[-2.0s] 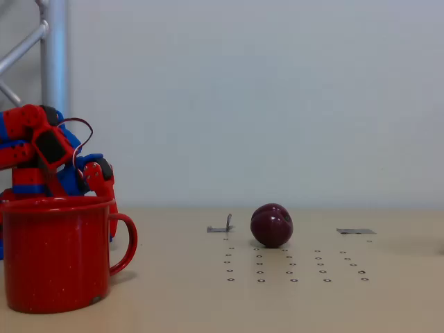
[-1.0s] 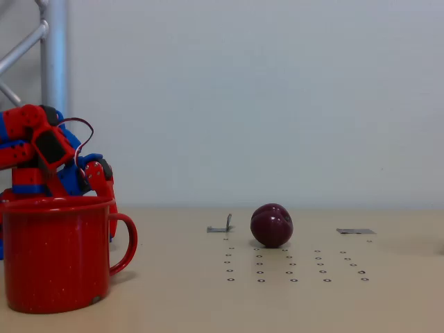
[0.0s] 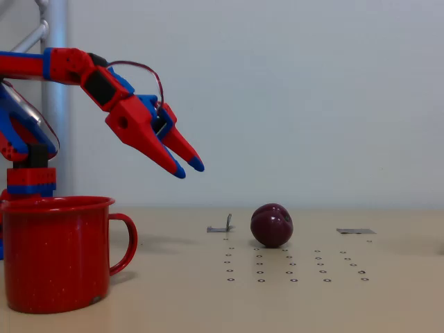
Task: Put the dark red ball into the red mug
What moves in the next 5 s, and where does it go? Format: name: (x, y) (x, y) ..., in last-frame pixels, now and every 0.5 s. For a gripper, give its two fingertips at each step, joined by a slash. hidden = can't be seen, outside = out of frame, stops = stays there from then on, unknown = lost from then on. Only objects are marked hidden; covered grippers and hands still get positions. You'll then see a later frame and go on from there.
gripper: (188, 180)/(204, 173) (204, 182)/(220, 180) (256, 188)/(261, 185) (270, 184)/(261, 184) (273, 202)/(261, 202) (280, 217)/(269, 215) (288, 223)/(277, 220) (289, 223)/(279, 218) (287, 231)/(278, 225) (273, 250)/(268, 242) (268, 248)/(263, 237)

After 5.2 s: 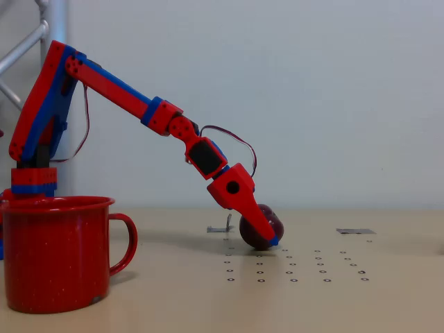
dark red ball: (262, 227) (262, 227) (263, 228) (257, 211) (242, 168) (195, 108) (118, 96) (54, 132) (59, 177) (76, 214) hidden
gripper: (274, 241)/(268, 232) (276, 242)/(270, 234) (277, 243)/(271, 236) (277, 243)/(272, 235) (253, 186)/(260, 177) (198, 119)/(222, 112) (98, 115)/(153, 107) (25, 156)/(94, 152) (17, 187)/(93, 183) (41, 171)/(126, 163) (137, 97)/(140, 95)

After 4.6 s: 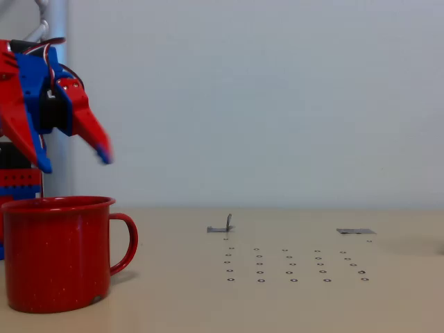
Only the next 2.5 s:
gripper: (52, 173)/(114, 165) (145, 87)/(146, 86) (126, 138)/(126, 138) (114, 185)/(114, 185) (129, 190)/(129, 190) (115, 238)/(115, 238)

